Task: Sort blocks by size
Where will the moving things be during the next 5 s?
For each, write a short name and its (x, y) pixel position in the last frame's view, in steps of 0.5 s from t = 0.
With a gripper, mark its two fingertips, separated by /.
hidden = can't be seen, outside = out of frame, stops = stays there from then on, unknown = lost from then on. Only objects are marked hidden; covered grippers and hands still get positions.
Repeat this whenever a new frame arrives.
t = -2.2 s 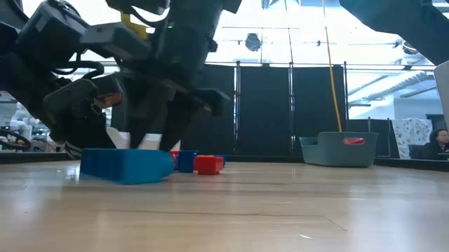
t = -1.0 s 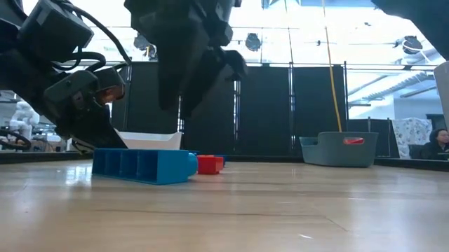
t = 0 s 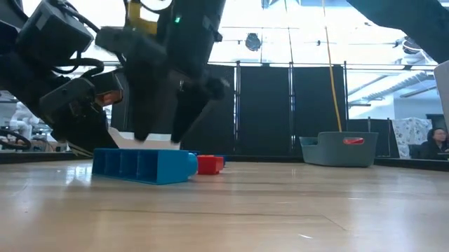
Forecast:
long light blue block: (145, 166) (131, 167) (129, 167) (129, 167) (134, 167) (150, 155) (199, 93) (271, 32) (320, 71) (321, 116) (321, 143)
robot's left gripper: (126, 166)/(126, 166) (121, 171)/(121, 171) (123, 169)/(123, 169) (123, 169)/(123, 169) (124, 169)/(124, 169) (124, 169)/(124, 169) (123, 169)/(123, 169) (121, 171)/(121, 171) (113, 144)/(113, 144) (111, 105)/(111, 104) (104, 109)/(104, 109)
robot's right gripper: (141, 137)/(173, 138) (127, 141)/(162, 148) (118, 128)/(150, 135) (116, 148)/(152, 148) (127, 182)/(162, 174) (145, 178)/(173, 172) (200, 90)/(215, 93) (273, 29)/(283, 31) (323, 70)/(337, 69) (321, 123)/(337, 121) (284, 89)/(299, 95)

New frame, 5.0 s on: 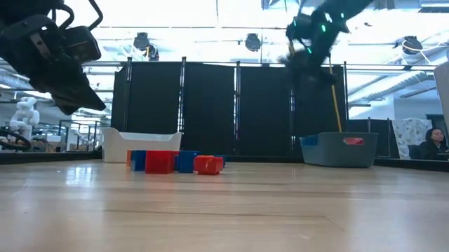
small blue block: (220, 161) (220, 161) (220, 161) (209, 148) (191, 127) (173, 106) hidden hidden hidden hidden hidden
robot's left gripper: (104, 109)/(104, 109) (108, 95)/(108, 95) (93, 83)/(93, 83) (90, 87)/(90, 87) (89, 90)/(89, 90) (88, 92)/(88, 92) (89, 92)/(89, 92) (90, 92)/(90, 92) (90, 92)/(90, 92) (88, 96)/(88, 96) (88, 96)/(88, 96)
robot's right gripper: (284, 89)/(299, 95) (238, 119)/(246, 120) (215, 139)/(219, 137) (218, 154)/(222, 153) (217, 160)/(219, 159) (176, 114)/(180, 114) (171, 93)/(176, 94) (157, 111)/(162, 113) (150, 116)/(165, 119) (143, 116)/(151, 117) (130, 125)/(136, 122)

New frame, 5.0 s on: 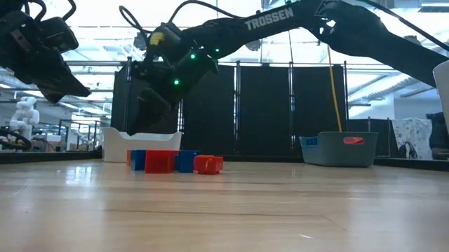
small orange block: (134, 158) hidden hidden (135, 125) (144, 117) (155, 114) hidden hidden hidden hidden hidden
robot's right gripper: (130, 125)/(136, 122) (128, 144)/(134, 139) (139, 153)/(141, 150) (132, 134)/(134, 133) (139, 99)/(142, 99) (155, 106)/(159, 107) (152, 105)/(159, 107) (172, 120)/(179, 121) (172, 128)/(183, 129) (169, 141)/(182, 141) (177, 150)/(183, 149)

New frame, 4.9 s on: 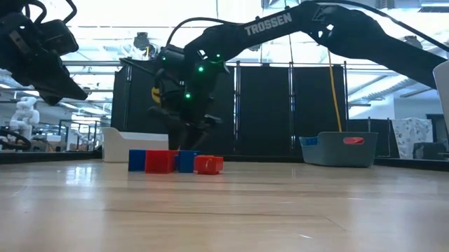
small red-orange block: (174, 158) (175, 158) (150, 132) hidden hidden hidden hidden hidden hidden hidden hidden
robot's left gripper: (85, 99)/(85, 99) (85, 99)/(85, 99) (86, 99)/(86, 99) (86, 99)/(86, 99) (86, 99)/(86, 99) (95, 81)/(95, 81) (93, 81)/(93, 81) (93, 81)/(92, 81) (93, 81)/(93, 81) (91, 84)/(91, 84) (91, 84)/(91, 84)
robot's right gripper: (173, 149)/(183, 149) (178, 148)/(180, 148) (152, 121)/(154, 122) (157, 107)/(160, 107) (148, 106)/(159, 109) (150, 127)/(160, 127) (156, 136)/(170, 135) (159, 151)/(172, 149) (162, 147)/(163, 146) (182, 132)/(195, 131) (176, 143)/(193, 142)

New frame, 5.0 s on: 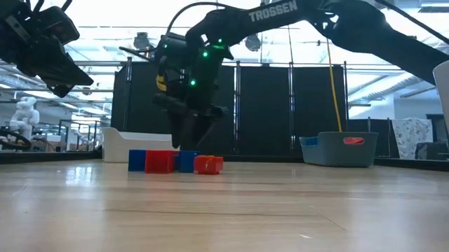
small red block: hidden (204, 159) (205, 159) (208, 159) (208, 159) (210, 159) (217, 159) (215, 155) (165, 109) (156, 132) hidden
robot's right gripper: (176, 143)/(193, 142) (178, 158)/(193, 156) (189, 159)/(198, 156) (201, 139)/(204, 137) (211, 140)/(209, 137) (211, 141)/(206, 138) (215, 159)/(210, 155) (210, 158)/(210, 156) (149, 91)/(153, 90) (156, 107)/(164, 107) (152, 77)/(164, 82)

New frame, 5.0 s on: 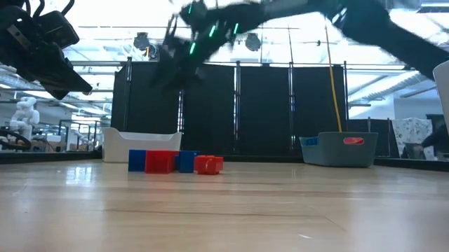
small orange block: (206, 162) (206, 162) (206, 162) (206, 162) (205, 160) (195, 145) (163, 117) hidden hidden hidden hidden
robot's left gripper: (90, 91)/(90, 91) (90, 91)/(90, 91) (88, 91)/(88, 91) (88, 91)/(88, 91) (88, 91)/(88, 91) (98, 85)/(98, 85) (95, 63)/(95, 63) (95, 78)/(95, 78) (95, 78)/(95, 78) (92, 77)/(92, 77) (90, 77)/(90, 77)
robot's right gripper: (152, 77)/(164, 82) (208, 128)/(211, 128) (201, 148)/(207, 145) (207, 159)/(212, 155) (207, 169)/(210, 167) (191, 133)/(195, 132) (156, 104)/(162, 105) (166, 101)/(173, 103) (156, 96)/(166, 100) (176, 130)/(186, 130) (176, 139)/(187, 139)

